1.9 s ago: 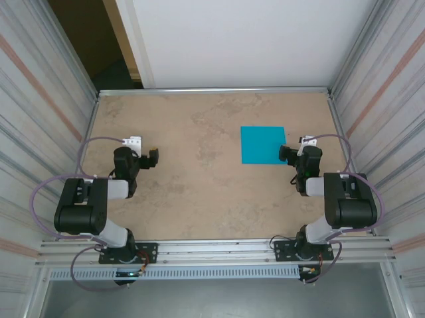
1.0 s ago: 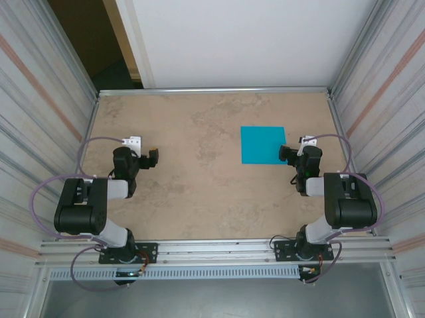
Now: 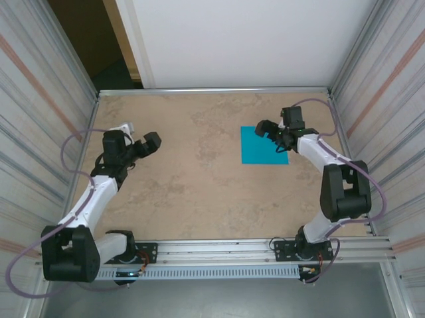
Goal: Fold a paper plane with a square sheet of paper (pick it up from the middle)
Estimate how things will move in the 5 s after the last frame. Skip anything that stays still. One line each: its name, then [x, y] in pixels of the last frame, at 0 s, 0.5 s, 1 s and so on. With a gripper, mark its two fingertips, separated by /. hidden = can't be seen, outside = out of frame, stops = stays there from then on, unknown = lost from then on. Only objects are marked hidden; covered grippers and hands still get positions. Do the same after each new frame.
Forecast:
blue paper sheet: [264, 144] [264, 144] [262, 145] [243, 156] [222, 175] [222, 175] [222, 174] [216, 174] [216, 174] [213, 171] [211, 169]
robot's left gripper: [140, 145]/[158, 137] [171, 151]/[186, 144] [177, 151]/[191, 143] [176, 152]/[191, 144] [185, 157]/[198, 150] [206, 172]/[216, 166] [203, 172]/[214, 166] [199, 170]/[212, 163] [200, 175]/[214, 169] stops
robot's right gripper: [259, 130]/[278, 139] [246, 130]/[263, 140] [252, 134]/[269, 145] [229, 148]/[246, 158] [232, 148]/[246, 158] [235, 160]/[245, 165] [232, 166]/[240, 170] [230, 169]/[239, 173] [229, 172]/[238, 176] [225, 169]/[233, 172] [218, 167]/[223, 170]

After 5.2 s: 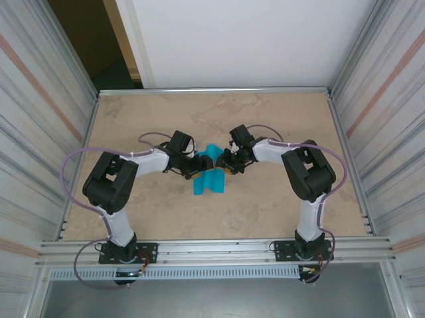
blue paper sheet: [210, 168] [214, 167] [218, 149] [220, 141] [221, 139] [233, 137] [241, 150] [226, 162] [217, 164] stops
robot's left gripper: [202, 174]/[213, 169] [205, 168]/[210, 166] [213, 148]/[216, 146] [216, 141]/[218, 138] [212, 141]/[214, 138] [203, 146]/[210, 137] [182, 147]/[193, 135] [183, 157]/[193, 145] [199, 165]/[210, 157] [206, 164]/[216, 161] [206, 165]/[215, 164]
robot's right gripper: [217, 167]/[222, 170] [230, 163]/[238, 169] [232, 146]/[242, 157] [226, 141]/[231, 148] [231, 139]/[232, 141] [241, 137]/[241, 137] [247, 130]/[247, 130] [216, 155]/[216, 155] [227, 165]/[227, 165] [224, 164]/[224, 164] [222, 165]/[222, 165]

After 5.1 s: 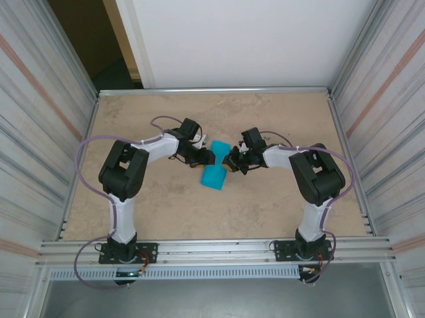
robot's left gripper: [206, 166]/[214, 164] [205, 167]/[212, 166] [206, 168]/[212, 168] [205, 170]/[212, 171] stops
robot's right gripper: [222, 165]/[223, 165] [229, 157]/[236, 165] [239, 159]/[246, 166] [239, 158]/[246, 165] [239, 160]/[246, 167] [239, 159]/[245, 166] [236, 160]/[242, 166] [234, 162]/[239, 166] [226, 165]/[228, 167] [222, 166]/[223, 167] [223, 167]/[223, 168]

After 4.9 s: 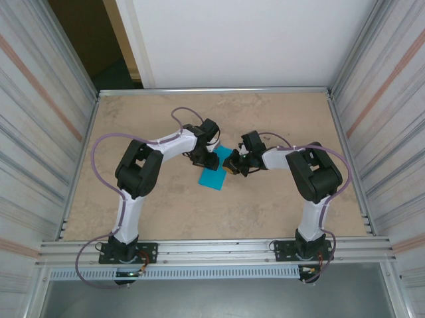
robot's left gripper: [205, 171]/[213, 174] [205, 171]/[214, 173] [199, 166]/[208, 165] [215, 160]/[220, 159] [218, 167]/[219, 167] [215, 170]/[216, 169] [197, 169]/[198, 168] [216, 165]/[217, 164] [206, 162]/[208, 161] [211, 159]/[212, 158] [209, 155]/[211, 154]

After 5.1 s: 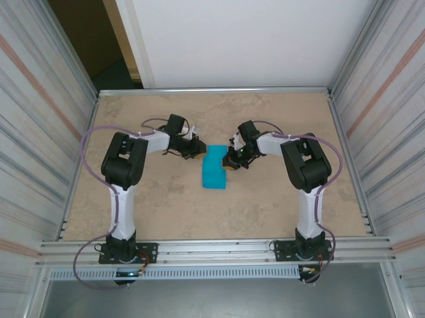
robot's left gripper: [205, 153]/[207, 153] [208, 151]/[209, 150] [210, 151]/[211, 150] [196, 142]/[199, 141] [210, 153]/[212, 152] [212, 157]/[213, 156] [215, 175]/[216, 175] [208, 181]/[209, 180] [217, 171]/[218, 171] [213, 183]/[215, 183] [205, 185]/[207, 185]

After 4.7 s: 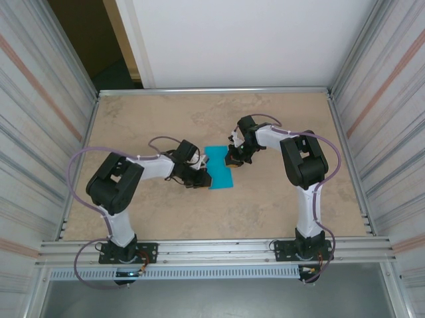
robot's left gripper: [209, 186]/[211, 186] [212, 182]/[214, 181] [207, 190]/[208, 190] [208, 170]/[212, 169] [216, 162]/[221, 160] [216, 164]/[220, 162] [213, 166]/[217, 164] stops
robot's right gripper: [227, 167]/[227, 167] [227, 167]/[227, 167] [227, 167]/[227, 167] [223, 159]/[232, 161] [238, 164]/[251, 170] [238, 166]/[247, 171] [233, 172]/[241, 177] [230, 180]/[238, 184] [230, 180]/[235, 183] [229, 179]/[234, 181] [228, 173]/[233, 175]

